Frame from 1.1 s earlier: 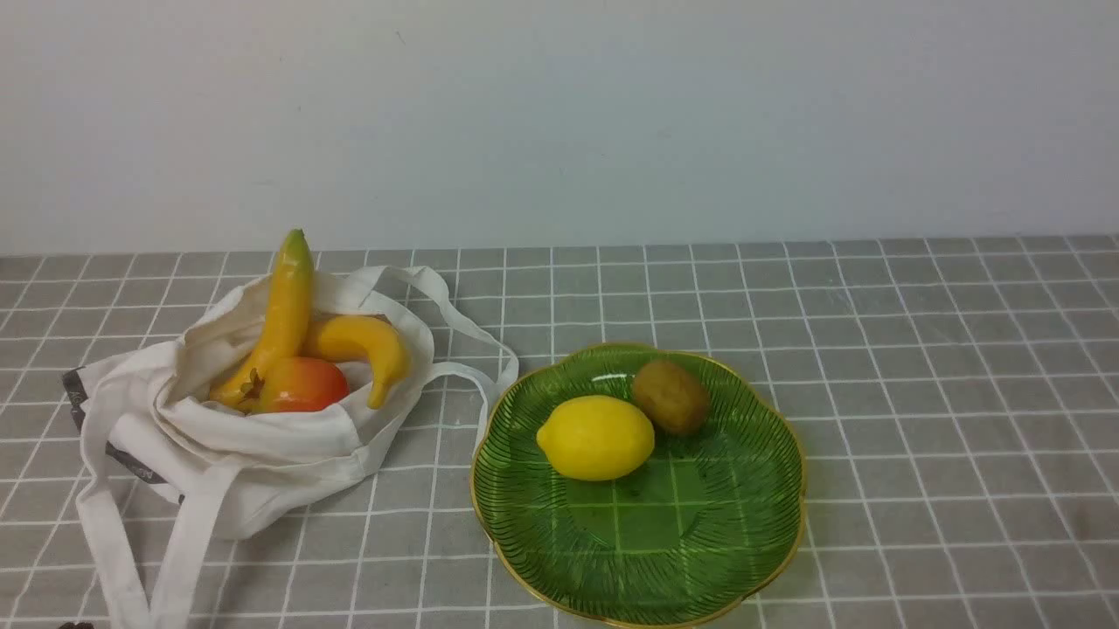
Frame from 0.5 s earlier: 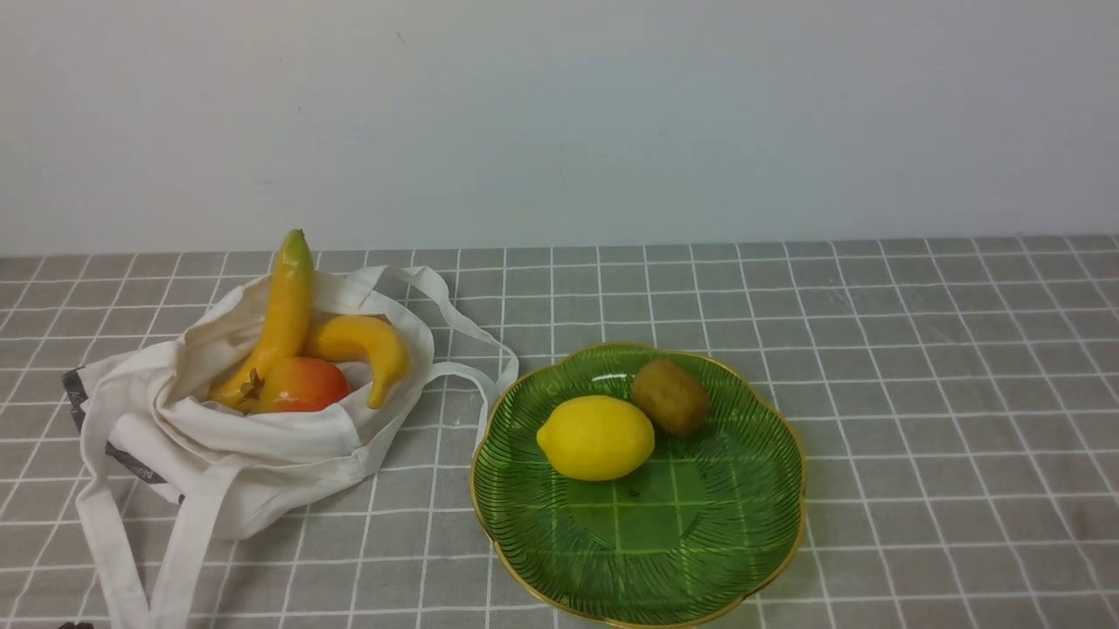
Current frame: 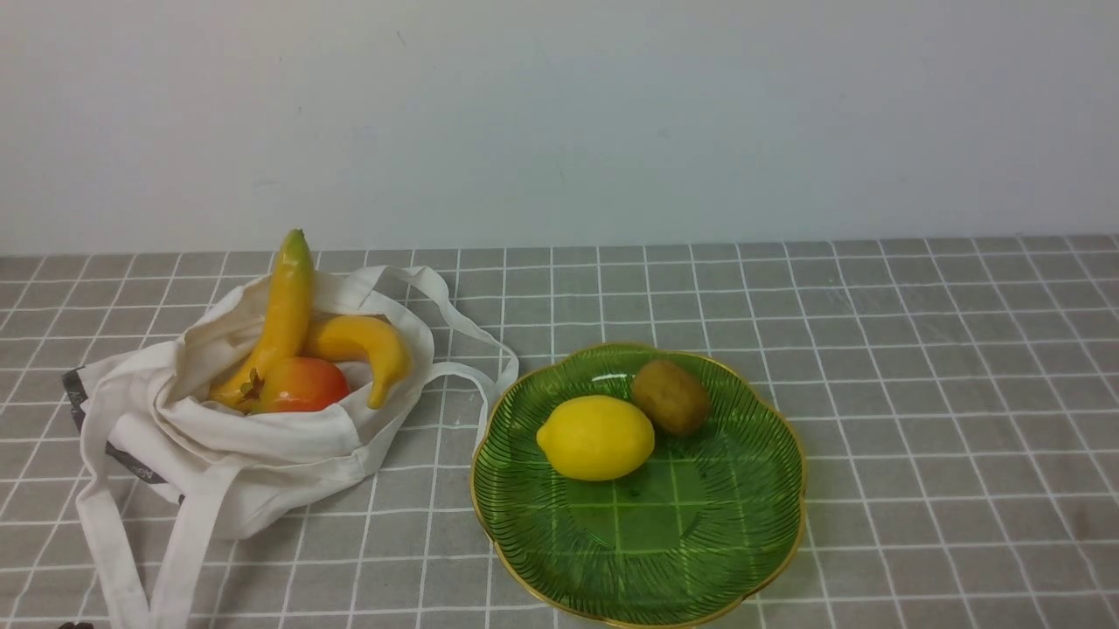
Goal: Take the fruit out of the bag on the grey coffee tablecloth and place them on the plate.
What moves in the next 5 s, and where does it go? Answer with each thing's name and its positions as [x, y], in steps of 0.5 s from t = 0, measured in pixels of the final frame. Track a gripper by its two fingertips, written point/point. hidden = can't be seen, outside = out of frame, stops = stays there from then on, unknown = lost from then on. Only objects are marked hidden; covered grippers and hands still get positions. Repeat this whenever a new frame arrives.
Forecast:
curved yellow banana: [339, 353] [339, 353] [339, 353] [339, 353] [339, 353] [339, 353] [340, 354] [341, 355] [343, 356] [465, 377] [596, 399]
green-tipped yellow banana: [278, 323] [278, 323] [278, 323] [278, 323] [278, 323] [278, 323] [276, 326] [274, 329] [271, 332] [266, 337] [261, 342]
robot's left gripper: outside outside [179, 625]/[179, 625] [38, 447]/[38, 447] [310, 483]/[310, 483] [343, 393]/[353, 394] [368, 364]/[409, 372] [358, 383]/[416, 395] [380, 402]/[394, 405] [311, 316]/[324, 318] [545, 393]/[557, 396]

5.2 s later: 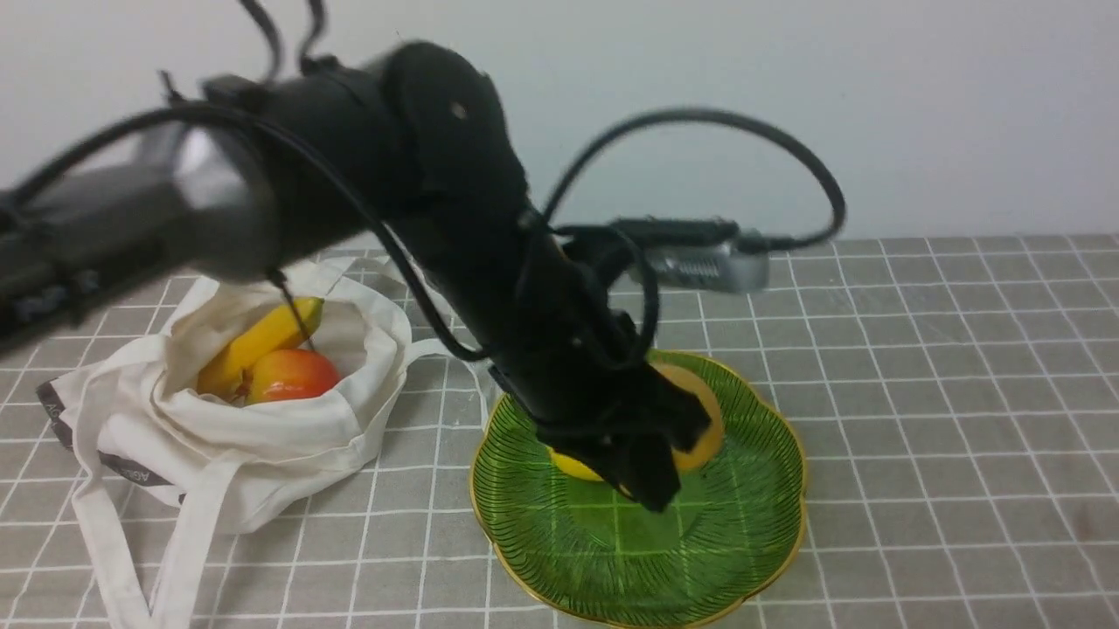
curved yellow banana: [657, 409] [670, 477] stops
yellow lemon: [596, 437] [633, 545] stops
robot's left gripper: [646, 487]/[657, 491] [672, 534]/[740, 562] [501, 212]/[563, 225] [248, 278]/[248, 278] [144, 377]/[144, 377] outside outside outside outside stops

